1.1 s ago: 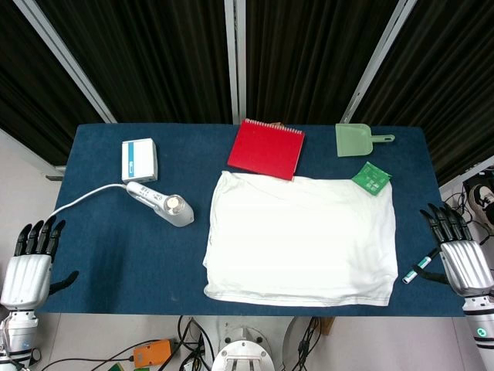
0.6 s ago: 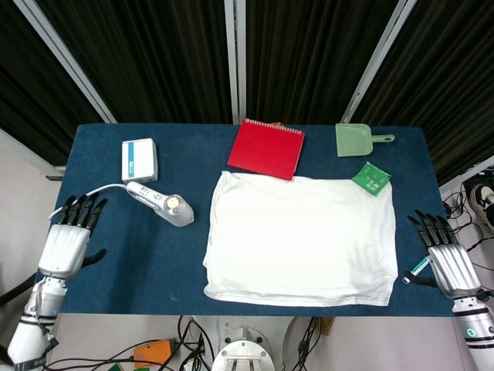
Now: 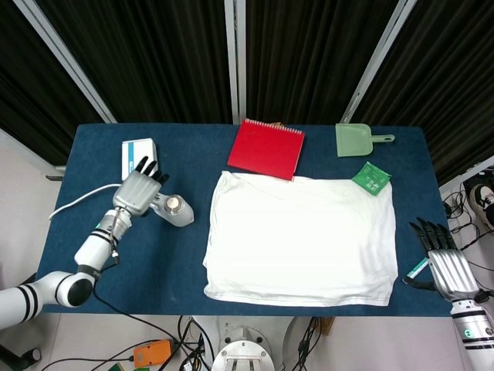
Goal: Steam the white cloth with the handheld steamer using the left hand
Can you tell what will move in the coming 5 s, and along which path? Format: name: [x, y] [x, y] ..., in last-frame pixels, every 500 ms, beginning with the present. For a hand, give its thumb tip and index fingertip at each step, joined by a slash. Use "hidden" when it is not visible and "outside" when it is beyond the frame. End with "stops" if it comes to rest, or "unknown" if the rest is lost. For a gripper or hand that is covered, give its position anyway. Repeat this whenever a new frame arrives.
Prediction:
white handheld steamer: [162, 205] [162, 205] [162, 205] [162, 206] [161, 209] [179, 213] [222, 228] [241, 234] [229, 216] [241, 227] [259, 233]
left robot hand: [157, 202]/[168, 175] [154, 207]/[164, 181] [151, 212]/[162, 187] [150, 216]/[161, 193] [150, 219]/[159, 199] [166, 223]/[174, 204] [210, 237]/[220, 221] [234, 243]/[244, 228] [224, 226]/[233, 211] [233, 238]/[244, 223] [252, 245]/[263, 229]
right robot hand: [404, 278]/[409, 223] [403, 277]/[407, 222] [403, 277]/[406, 222] [403, 278]/[406, 223] [404, 280]/[405, 225] [392, 289]/[387, 236] [378, 286]/[367, 248] [379, 283]/[363, 254] [380, 281]/[365, 252] [380, 279]/[366, 251] [384, 281]/[370, 252]

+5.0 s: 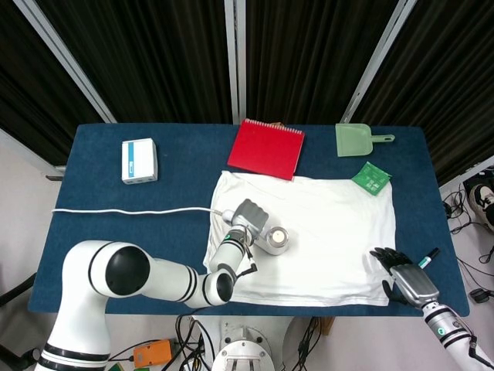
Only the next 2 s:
white handheld steamer: [259, 233] [213, 205] [183, 202] [157, 210] [159, 205]
left robot hand: [252, 245]/[263, 229] [211, 219]/[218, 200] [181, 215]/[184, 197] [154, 222]/[154, 200] [153, 221]/[154, 179]
right robot hand: [384, 281]/[370, 252] [382, 278]/[368, 250] [387, 275]/[375, 246] [400, 269]/[388, 237] [415, 263]/[405, 230]

